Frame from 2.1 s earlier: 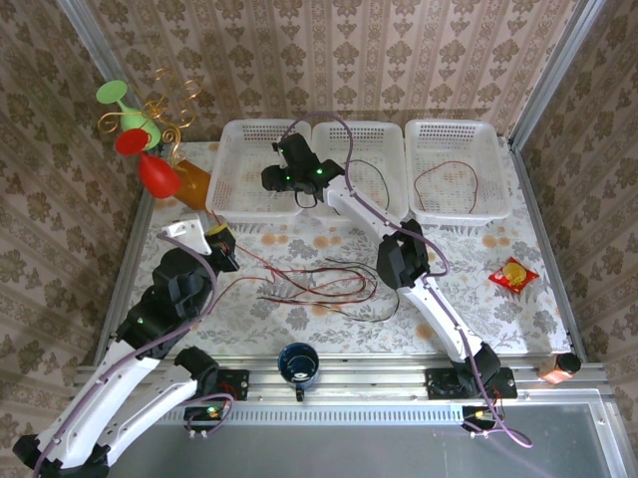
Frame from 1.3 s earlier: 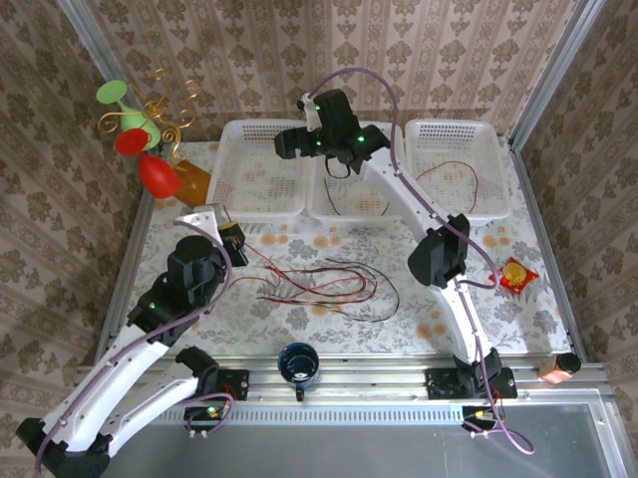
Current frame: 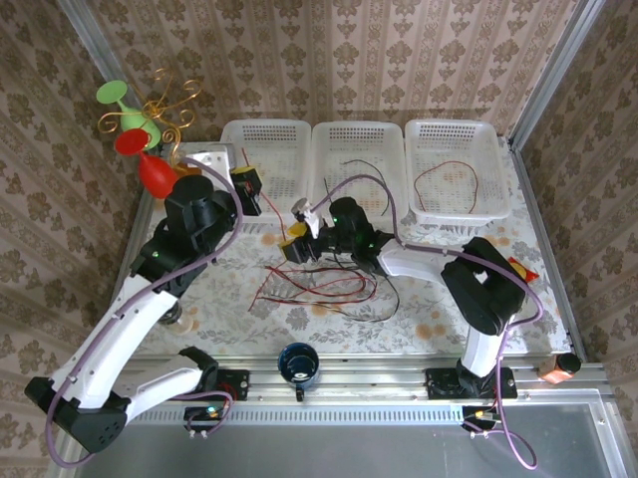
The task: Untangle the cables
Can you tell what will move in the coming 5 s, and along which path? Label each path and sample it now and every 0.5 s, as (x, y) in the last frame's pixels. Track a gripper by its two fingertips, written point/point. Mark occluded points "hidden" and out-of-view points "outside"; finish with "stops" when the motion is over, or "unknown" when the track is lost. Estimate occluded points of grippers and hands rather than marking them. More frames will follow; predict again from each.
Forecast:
red cable: (267, 231) (279, 187) (367, 124) (443, 105) (457, 136) (457, 176) (450, 188) stops
robot's left gripper: (253, 169)/(254, 169) (223, 174)/(247, 172) (227, 185)/(258, 183) (232, 190)/(262, 188) (231, 195)/(260, 192) (231, 198)/(260, 195) (237, 204)/(265, 201) (249, 214)/(277, 212) (268, 243)/(295, 244) (276, 246)/(302, 247) (276, 246)/(302, 247)
robot's right gripper: (280, 246)/(289, 232) (285, 217)/(286, 217) (377, 119)/(378, 119) (473, 101)/(474, 101) (459, 164)/(460, 164) (458, 196)/(458, 196) (448, 191)/(466, 192) (448, 170)/(474, 173) (410, 257)/(430, 258) (380, 279)/(394, 277) (380, 280)/(391, 277)

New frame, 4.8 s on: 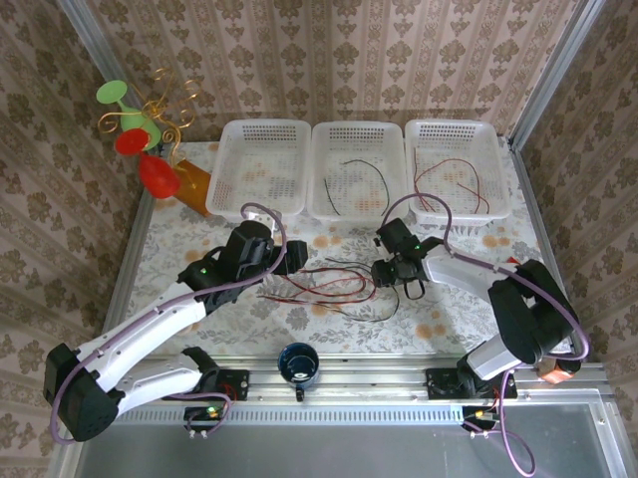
black cable: (351, 294) (351, 294) (352, 289) (349, 281) (355, 256) (359, 241) (360, 229) (359, 216) (359, 214) (363, 213) (365, 213)
white cable: (351, 299) (351, 299) (351, 298) (350, 292) (356, 273) (359, 261) (360, 250) (359, 239) (359, 237) stops
black cable: (325, 281) (325, 281) (325, 281) (325, 281) (332, 280) (338, 279) stops
red cable: (320, 281) (320, 281) (320, 281) (320, 281) (330, 280) (339, 277) stops
robot's left gripper: (276, 246)/(302, 247) (276, 246)/(302, 247) (276, 245)/(302, 246) (278, 243)/(304, 244) (282, 240)/(308, 241) (305, 227)/(330, 230) (336, 210)/(360, 227) (355, 198)/(372, 200) (376, 195)/(381, 193) (375, 185)/(377, 184) (382, 173)/(383, 173)
robot's right gripper: (378, 277)/(390, 274) (381, 276)/(390, 274) (385, 274)/(386, 274) (383, 262)/(383, 262) (401, 237)/(402, 237) (401, 215)/(402, 215) (397, 187)/(398, 187) (393, 179)/(393, 178) (393, 176)/(394, 176) (397, 177)/(398, 176) (399, 181)/(399, 181)

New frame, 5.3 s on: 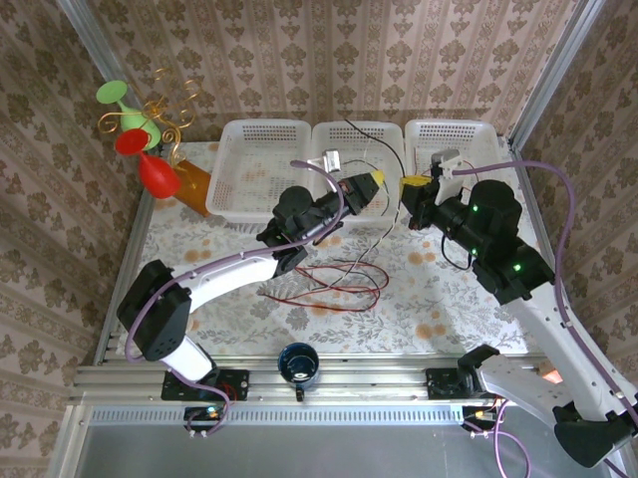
black cable: (366, 213) (399, 191) (422, 179) (439, 189) (445, 205) (518, 234) (476, 185) (448, 108) (406, 78) (363, 121) (351, 175)
white cable: (363, 233) (340, 204) (309, 191) (274, 206) (249, 219) (171, 257) (194, 254) (199, 260) (195, 265) stops
robot's left gripper: (381, 174)/(381, 174) (340, 172)/(340, 172) (274, 187)/(275, 188) (224, 203)/(224, 203) (192, 214)/(192, 214) (169, 231)/(169, 231) (204, 224)/(204, 224) (211, 227)/(212, 227) (204, 236)/(205, 236) stops
robot's right gripper: (403, 180)/(403, 180) (451, 173)/(451, 173) (477, 181)/(478, 181) (494, 190)/(495, 190) (525, 201)/(526, 201) (545, 214)/(546, 214) (510, 169)/(511, 169) (477, 70)/(478, 70) (426, 15)/(426, 15) (374, 106)/(374, 106) (366, 185)/(367, 185)

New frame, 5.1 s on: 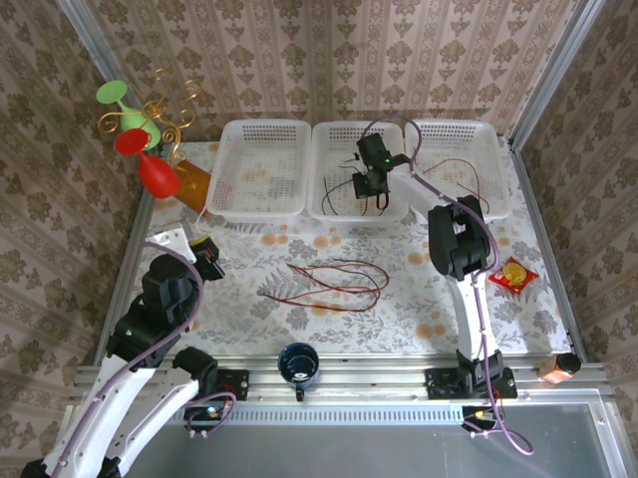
white cable: (196, 268) (194, 262) (219, 199) (237, 149) (253, 108) (259, 115) (263, 165) (261, 176) stops
robot's left gripper: (208, 238)/(209, 238) (207, 231)/(208, 231) (211, 177)/(211, 177) (232, 96)/(232, 96) (236, 38)/(236, 38) (236, 56)/(236, 56) (271, 158)/(271, 158) (266, 186)/(266, 186) (251, 175)/(276, 176) (252, 171)/(279, 174) (269, 223)/(294, 227)
robot's right gripper: (366, 187)/(366, 187) (356, 175)/(387, 171) (370, 180)/(405, 177) (382, 199)/(416, 196) (393, 196)/(428, 193) (398, 195)/(433, 192) (400, 198)/(436, 195) (401, 203)/(437, 200) (403, 205)/(439, 203) (405, 222)/(438, 224) (391, 272)/(413, 275)

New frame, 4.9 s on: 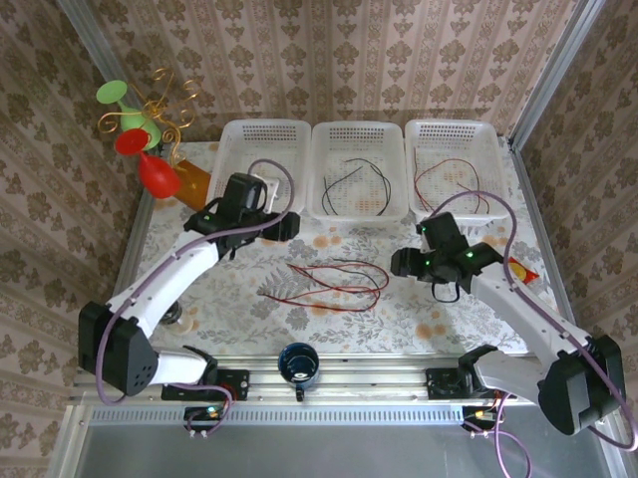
red cable: (326, 299) (326, 299) (326, 299) (325, 298) (326, 283) (333, 268) (341, 254) (340, 236) (343, 188) (343, 146) (340, 151)
black cable: (339, 279) (339, 279) (339, 279) (339, 279) (336, 277) (339, 272) (343, 267) (347, 255) (354, 215) (361, 177) (357, 181)
robot's left gripper: (268, 217)/(294, 222) (272, 240)/(297, 242) (275, 240)/(300, 242) (278, 241)/(302, 243) (278, 241)/(302, 244) (295, 243)/(317, 249) (317, 230)/(337, 240) (335, 224)/(354, 239) (334, 200)/(350, 215) (324, 191)/(334, 195) (302, 176)/(315, 192)
robot's right gripper: (396, 265)/(420, 269) (377, 286)/(390, 287) (374, 291)/(382, 291) (375, 297)/(377, 297) (377, 280)/(377, 280) (385, 259)/(385, 259) (384, 240)/(385, 240) (379, 218)/(380, 218) (382, 172)/(383, 172) (392, 109)/(392, 109) (385, 113)/(385, 113)

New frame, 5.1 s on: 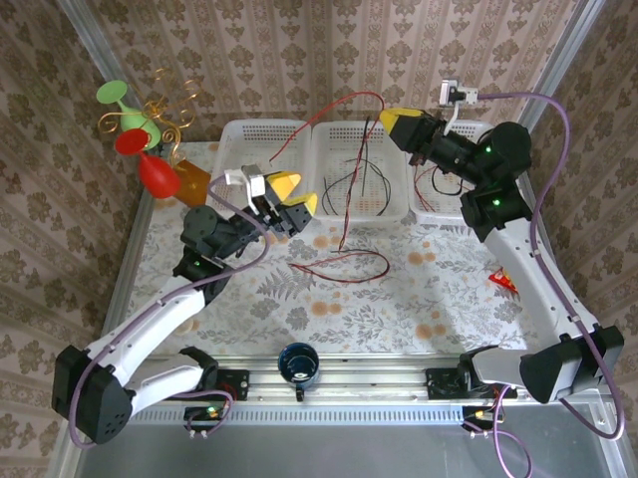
red cable: (339, 152) (342, 155) (354, 152) (368, 147) (392, 149) (422, 154) (452, 160) (471, 134) (479, 124) (467, 150) (442, 183)
black cable: (356, 181) (356, 184) (356, 182) (357, 179) (335, 183) (297, 192) (260, 201) (285, 212) (316, 215) stops
robot's left gripper: (300, 176)/(315, 195) (320, 164)/(332, 181) (358, 161)/(364, 179) (350, 177)/(350, 177) (321, 198)/(321, 198) (262, 203)/(262, 203) (225, 204)/(225, 204) (263, 205)/(263, 205) (300, 212)/(301, 212) stops
robot's right gripper: (384, 113)/(384, 113) (384, 112)/(384, 112) (380, 116)/(380, 116) (390, 113)/(391, 113) (432, 116)/(432, 116) (478, 154)/(478, 155) (492, 164)/(492, 164) (508, 112)/(508, 112) (515, 100)/(515, 101) (481, 153)/(482, 154) (462, 192)/(463, 192)

